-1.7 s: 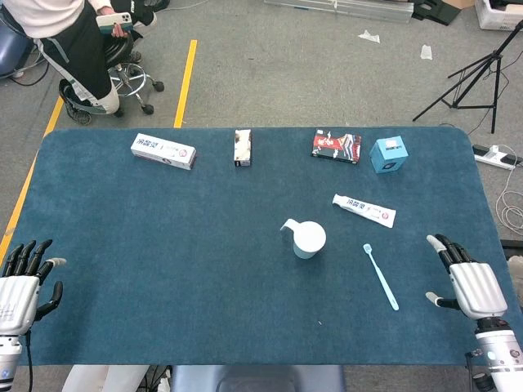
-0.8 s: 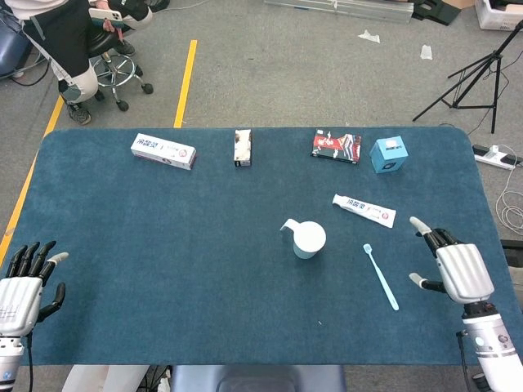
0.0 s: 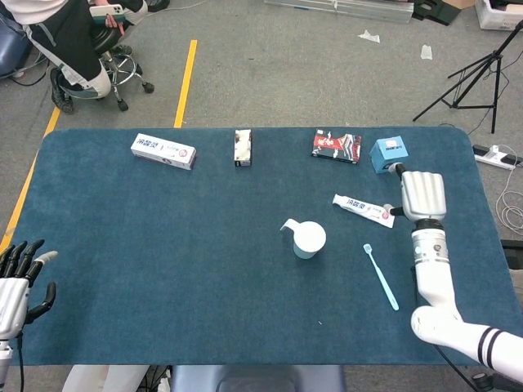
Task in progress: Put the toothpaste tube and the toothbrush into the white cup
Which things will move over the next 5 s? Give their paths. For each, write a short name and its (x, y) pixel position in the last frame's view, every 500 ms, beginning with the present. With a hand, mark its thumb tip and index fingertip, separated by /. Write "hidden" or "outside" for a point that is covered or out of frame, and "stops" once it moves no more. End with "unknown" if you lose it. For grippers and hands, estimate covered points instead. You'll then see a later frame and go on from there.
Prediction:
white toothpaste tube: (365, 211) (365, 211) (365, 211) (365, 211) (365, 211) (365, 211) (365, 211) (365, 210) (363, 209) (354, 204) (352, 197)
left robot hand: (51, 283)/(56, 253) (49, 284)/(54, 253) (48, 284)/(53, 253) (46, 284)/(51, 253) (45, 284)/(50, 253) (45, 284)/(49, 253) (44, 284)/(48, 253) (43, 284)/(47, 252) stops
right robot hand: (385, 206)/(390, 169) (373, 213)/(376, 177) (359, 215)/(364, 185) (353, 215)/(358, 190) (348, 214)/(355, 194) (348, 213)/(355, 195) (345, 212)/(352, 195) (345, 209)/(351, 196) (344, 207)/(350, 195) (341, 204)/(346, 190) (348, 202)/(352, 182)

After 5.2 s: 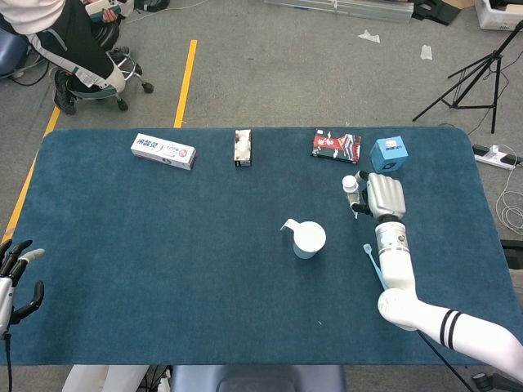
white toothpaste tube: (353, 194) (341, 196) (328, 199) (324, 216) (316, 224) (309, 227) (309, 228) (308, 230) (305, 234) (302, 236) (299, 237)
right robot hand: (352, 202)/(356, 180) (343, 205)/(345, 180) (331, 209)/(333, 182) (327, 227)/(325, 199) (318, 234)/(316, 206) (312, 235)/(310, 209) (312, 237)/(310, 210) (310, 239)/(309, 214) (306, 242)/(304, 218) (303, 243)/(301, 220) (300, 244)/(297, 222)

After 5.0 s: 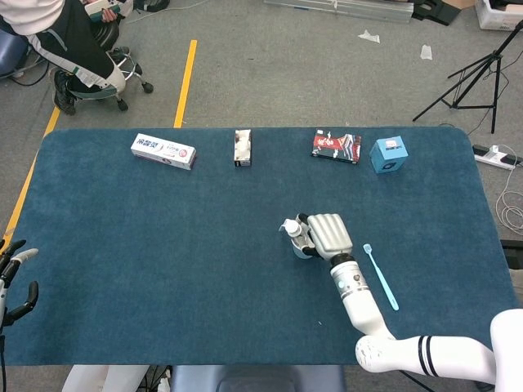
right robot hand: (300, 244)/(297, 222) (300, 247)/(297, 224) (302, 247)/(298, 220) (314, 246)/(309, 213) (347, 258)/(335, 232) (389, 276)/(374, 262) (416, 289)/(406, 279) (421, 297)/(412, 288) (414, 301)/(405, 292) (407, 302)/(399, 294) (401, 303)/(393, 295)

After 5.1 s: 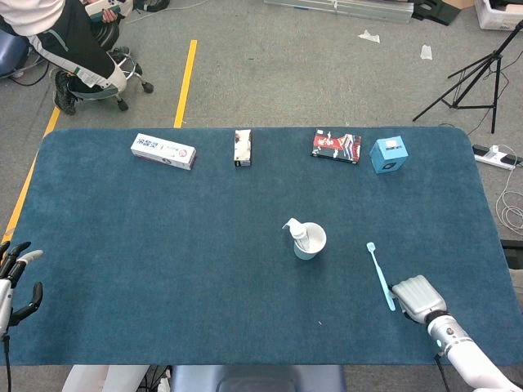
right robot hand: (400, 303)/(391, 295) (390, 304)/(380, 295) (373, 304)/(362, 294) (369, 303)/(357, 289) (372, 301)/(355, 273) (368, 300)/(354, 276) (362, 299)/(350, 279) (359, 297)/(348, 280) stops

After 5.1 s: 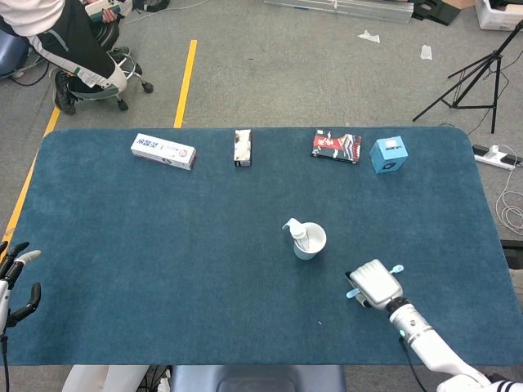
light blue toothbrush: (374, 282) (366, 277) (355, 273) (344, 268) (335, 262) (331, 253) (330, 243) (325, 240) (320, 240) (315, 240) (315, 240)
right robot hand: (357, 296)/(349, 281) (351, 292)/(344, 278) (341, 288)/(337, 274) (333, 284)/(330, 270) (329, 276)/(327, 262) (328, 263)/(327, 249) (328, 251)/(328, 237) (325, 245)/(325, 232) (321, 242)/(321, 229) stops

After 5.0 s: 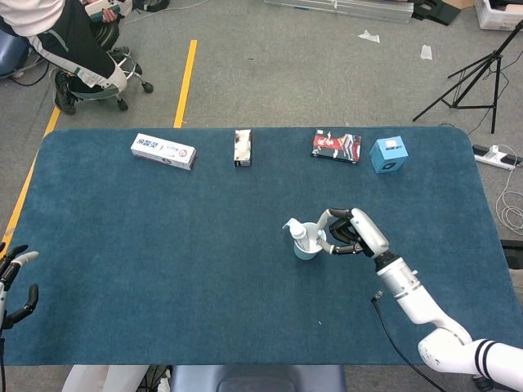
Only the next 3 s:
light blue toothbrush: (315, 240) (320, 240) (322, 241) (323, 237) (311, 225) stops
left robot hand: (34, 285)/(38, 253) (34, 285)/(38, 253) (34, 285)/(38, 253) (36, 285)/(39, 253) (39, 286)/(43, 254) (51, 290)/(57, 259) (72, 293)/(80, 264)
right robot hand: (318, 240)/(319, 227) (325, 240)/(325, 229) (329, 241)/(329, 229) (337, 244)/(338, 231) (348, 256)/(350, 239) (386, 270)/(385, 251) (436, 284)/(438, 238)

